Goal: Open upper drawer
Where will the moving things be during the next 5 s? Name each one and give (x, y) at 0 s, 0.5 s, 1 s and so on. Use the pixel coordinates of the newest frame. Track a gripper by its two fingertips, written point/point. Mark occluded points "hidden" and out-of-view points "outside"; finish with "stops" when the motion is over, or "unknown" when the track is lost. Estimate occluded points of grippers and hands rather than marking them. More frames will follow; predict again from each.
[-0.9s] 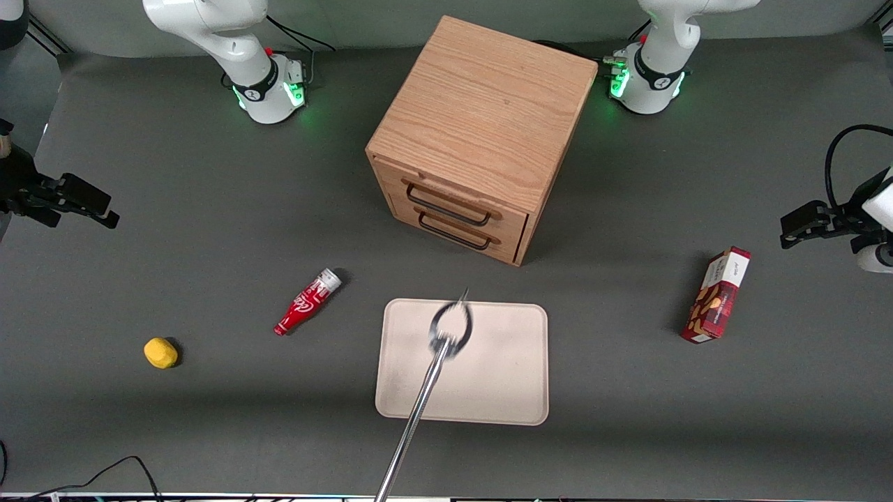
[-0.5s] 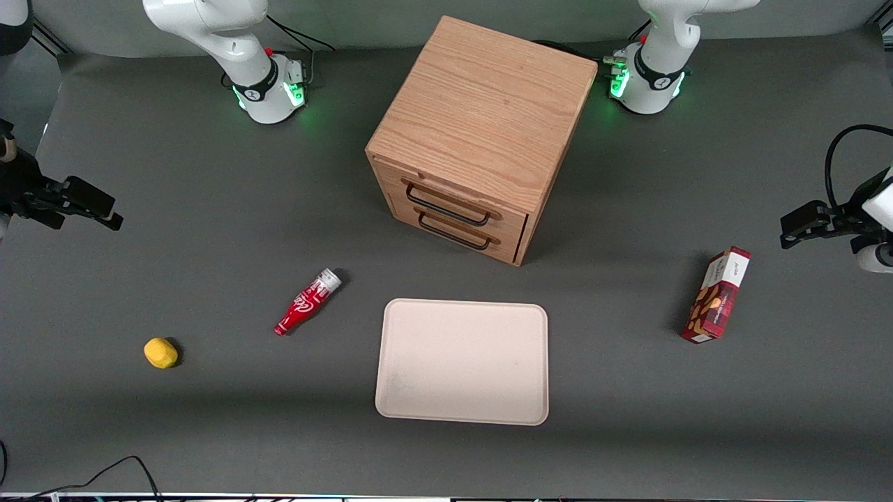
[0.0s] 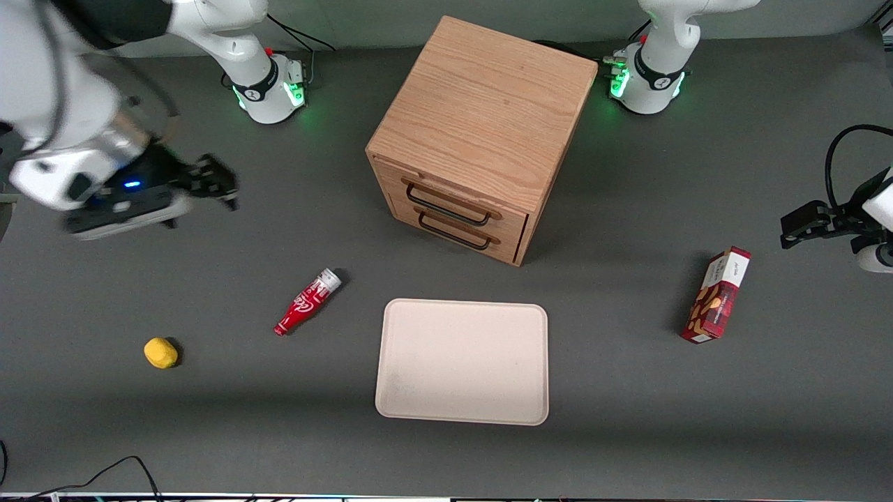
upper wooden drawer: (470, 153) (470, 153) (470, 153) (469, 157) (466, 164) (453, 191) (436, 225) (424, 246) stops
gripper: (176, 223)/(232, 207) (317, 229)/(357, 193) (394, 248)/(423, 208) (428, 251)/(453, 212) (432, 256)/(456, 218) (400, 296)/(426, 258) (375, 339)/(404, 300) (358, 360)/(389, 321) (360, 360)/(391, 322) (375, 343)/(408, 311) (337, 319)/(378, 289)

